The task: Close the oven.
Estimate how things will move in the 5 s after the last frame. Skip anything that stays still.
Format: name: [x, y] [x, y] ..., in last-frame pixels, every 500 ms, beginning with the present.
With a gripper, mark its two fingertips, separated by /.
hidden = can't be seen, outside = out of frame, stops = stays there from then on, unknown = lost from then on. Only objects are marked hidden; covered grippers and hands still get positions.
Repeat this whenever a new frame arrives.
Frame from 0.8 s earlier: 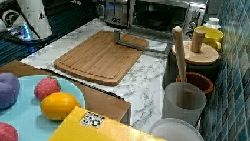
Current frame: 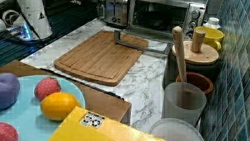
glass toaster oven door: [145, 39] [145, 39] [145, 39] [145, 39] [145, 39] [145, 39] [145, 39] [145, 39] [148, 32] [152, 25] [155, 22]
robot gripper: outside outside [113, 34]/[126, 35] [119, 43]/[129, 44] [123, 44]/[130, 45] [126, 44]/[131, 45] [125, 43]/[130, 44] [124, 42]/[128, 43] [130, 29]/[135, 31] [136, 16]/[143, 18] outside

